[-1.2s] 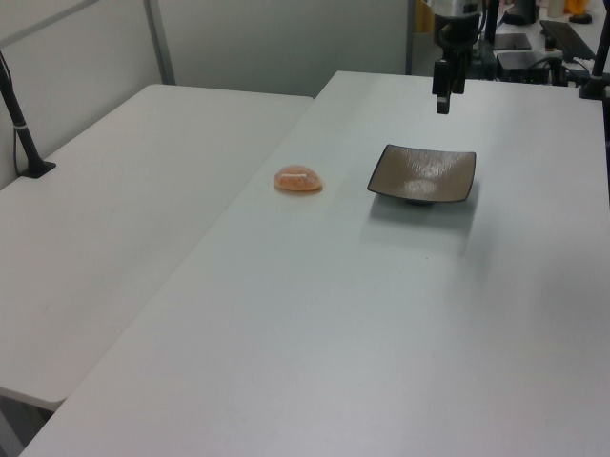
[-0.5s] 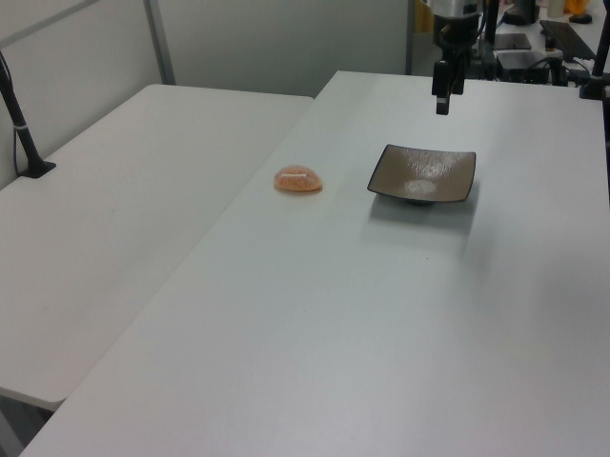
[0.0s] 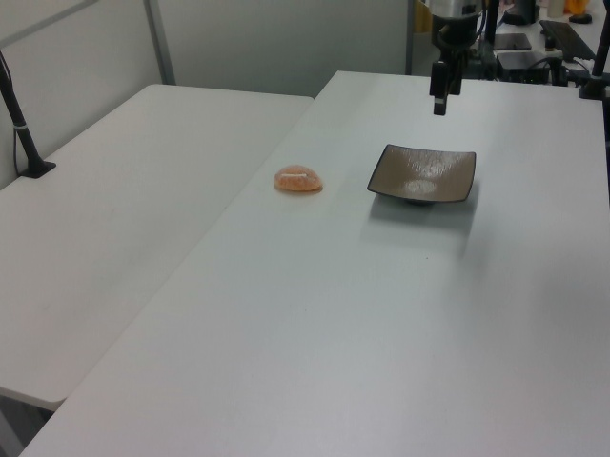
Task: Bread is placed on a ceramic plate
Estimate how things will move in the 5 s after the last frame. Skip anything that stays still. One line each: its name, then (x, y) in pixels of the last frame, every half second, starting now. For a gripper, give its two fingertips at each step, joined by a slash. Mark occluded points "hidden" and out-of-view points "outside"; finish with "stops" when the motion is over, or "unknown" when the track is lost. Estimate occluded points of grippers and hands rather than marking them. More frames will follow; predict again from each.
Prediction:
bread roll: (298, 179) (298, 179) (298, 179) (298, 179) (298, 179) (298, 179) (298, 176) (305, 161) (341, 135) (390, 140) (417, 163)
gripper: (452, 95)/(438, 113) (406, 104)/(391, 121) (354, 124)/(338, 142) (326, 130)/(310, 149) (310, 145)/(294, 164) (311, 161)/(296, 181) (303, 171)/(296, 180) (302, 152)/(297, 159) (344, 129)/(340, 136) (396, 128)/(393, 136) (420, 157)/(418, 166)

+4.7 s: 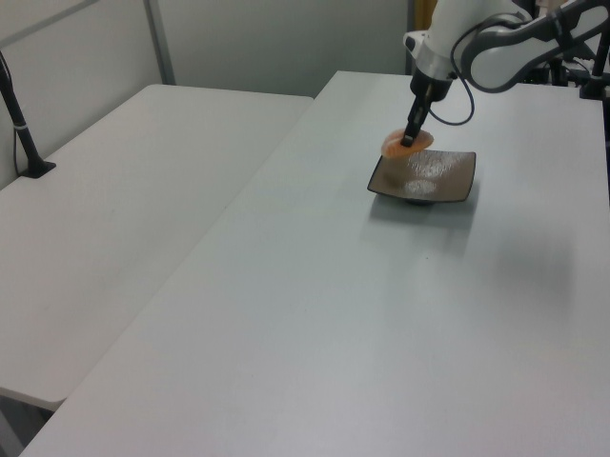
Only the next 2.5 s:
bread roll: (407, 144) (421, 171) (422, 178) stops
gripper: (408, 137)/(405, 144) (422, 158)/(418, 171) (423, 149)/(417, 172) (443, 108)/(434, 129) (458, 89)/(442, 109) (455, 101)/(440, 119)

